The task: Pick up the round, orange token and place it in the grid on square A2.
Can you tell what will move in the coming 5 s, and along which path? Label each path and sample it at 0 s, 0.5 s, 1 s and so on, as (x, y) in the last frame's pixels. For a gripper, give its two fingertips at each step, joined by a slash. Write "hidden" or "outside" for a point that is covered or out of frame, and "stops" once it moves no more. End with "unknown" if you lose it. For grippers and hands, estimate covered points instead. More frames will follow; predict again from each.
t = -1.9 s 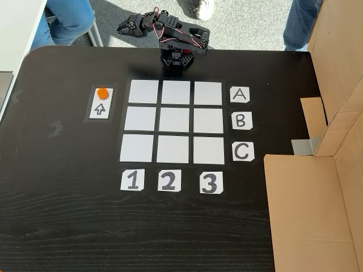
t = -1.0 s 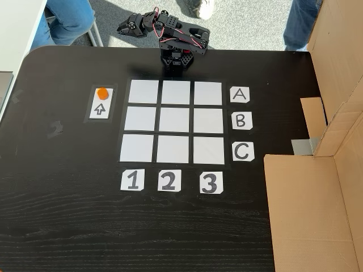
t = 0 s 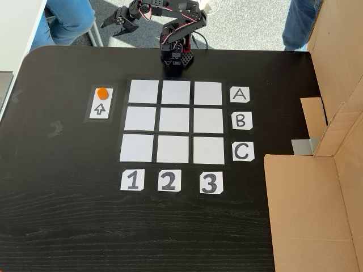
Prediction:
round orange token: (103, 94) (103, 94) (103, 94) (103, 94) (103, 94) (103, 94) (103, 94) (103, 93) (103, 91) (105, 87) (123, 82)
gripper: (111, 35)/(103, 30) (105, 32)/(90, 27) (104, 48)/(85, 47) (101, 60)/(83, 62) (106, 73)/(88, 78) (107, 82)/(90, 88) (108, 87)/(92, 94) (110, 91)/(94, 99) (109, 93)/(103, 96) (104, 87)/(98, 89) (106, 72)/(103, 75)

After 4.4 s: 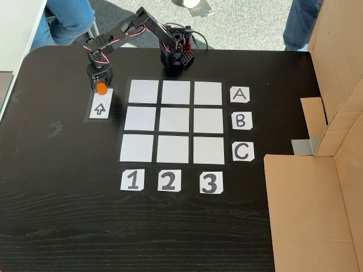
round orange token: (101, 88) (119, 83) (137, 79) (155, 74) (170, 77) (178, 81) (178, 84) (175, 85) stops
gripper: (106, 90)/(100, 92) (105, 75)/(101, 78) (118, 69)/(118, 72) (153, 76)/(157, 79) (170, 79)/(175, 81) (175, 83)/(180, 85) (175, 86)/(180, 88) (172, 87)/(177, 89) (169, 87)/(187, 95) (165, 86)/(184, 97) (139, 83)/(149, 93)

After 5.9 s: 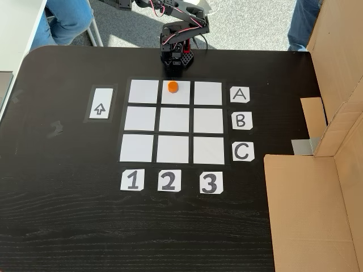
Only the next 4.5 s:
gripper: outside (110, 13)/(110, 13) (115, 30)/(115, 29) stops

